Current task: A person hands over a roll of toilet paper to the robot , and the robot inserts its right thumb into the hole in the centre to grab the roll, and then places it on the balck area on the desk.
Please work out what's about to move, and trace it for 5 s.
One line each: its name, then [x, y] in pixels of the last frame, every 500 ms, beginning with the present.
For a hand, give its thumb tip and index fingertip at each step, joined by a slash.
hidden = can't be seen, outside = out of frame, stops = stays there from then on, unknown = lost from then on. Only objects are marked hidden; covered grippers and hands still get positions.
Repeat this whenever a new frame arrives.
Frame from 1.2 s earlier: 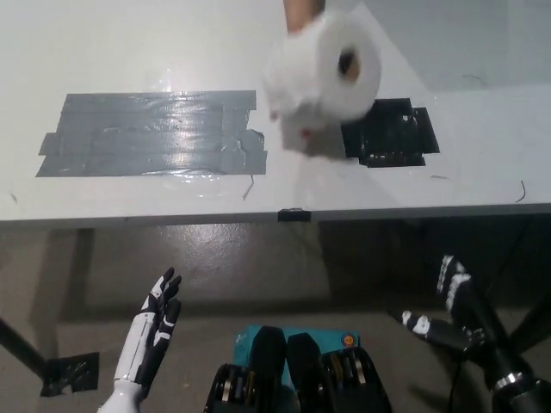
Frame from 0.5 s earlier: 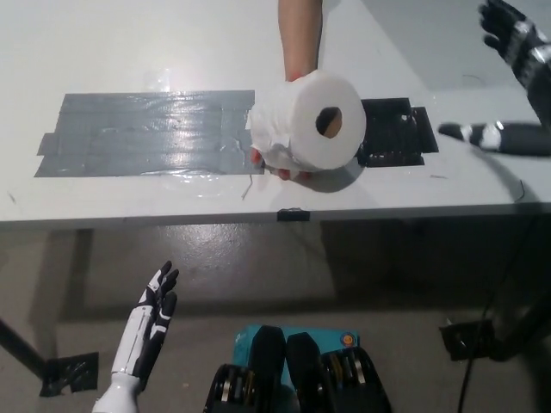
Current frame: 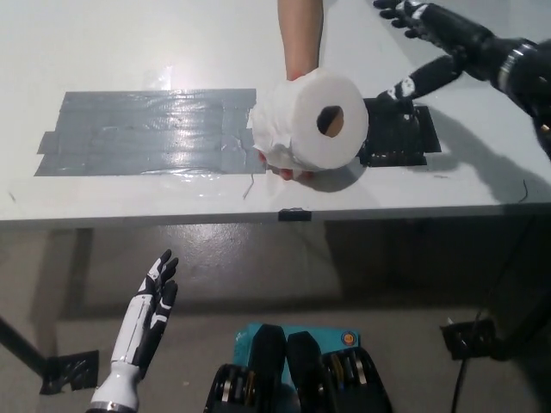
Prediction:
white toilet paper roll: [310, 120] [312, 121] [314, 121] [314, 119] [318, 116] [330, 119] [335, 116] [357, 98] [381, 65] [409, 58] [442, 73]
left robot hand: [172, 282]/[169, 250] [179, 283]/[170, 249] [179, 283]/[170, 249] [178, 282]/[170, 248] [181, 278]/[173, 243] [181, 274]/[174, 237] [180, 268]/[175, 231] [179, 266]/[176, 228] [179, 258]/[178, 220] [180, 251]/[179, 213] [180, 249]/[178, 211]
right robot hand: [379, 97]/[375, 3] [336, 122]/[326, 37] [333, 128]/[325, 45] [330, 123]/[325, 34] [335, 119]/[326, 34] [356, 120]/[335, 54] [362, 119]/[352, 65] [383, 110]/[386, 75] [406, 86]/[413, 64] [434, 75]/[447, 55] [469, 81]/[488, 57]
human hand: [315, 75]/[262, 158] [316, 75]/[265, 159] [317, 75]/[267, 157] [317, 74]/[269, 158] [318, 72]/[274, 159] [323, 72]/[285, 160] [316, 65]/[279, 154] [289, 54]/[266, 116] outside outside outside

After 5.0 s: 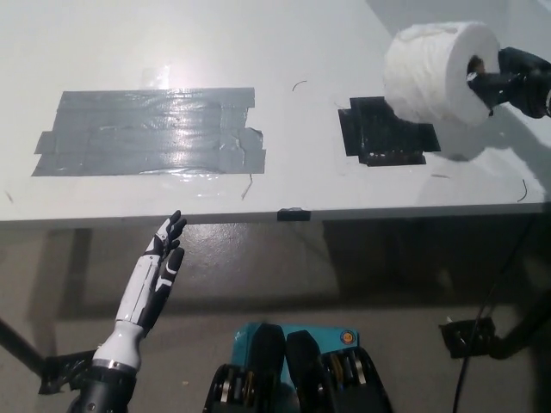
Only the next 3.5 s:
white toilet paper roll: [442, 73] [422, 108] [391, 120] [371, 119] stops
left robot hand: [180, 249]/[178, 211] [181, 246]/[179, 209] [182, 247]/[179, 210] [186, 253]/[178, 214] [181, 245]/[179, 208] [183, 247]/[181, 211] [182, 257]/[180, 224] [180, 241]/[180, 209]
right robot hand: [469, 81]/[488, 57] [440, 106]/[463, 66] [412, 101]/[418, 64] [394, 49]/[413, 9] outside [375, 133]/[407, 31] [387, 267]/[418, 157] [389, 262]/[459, 133]

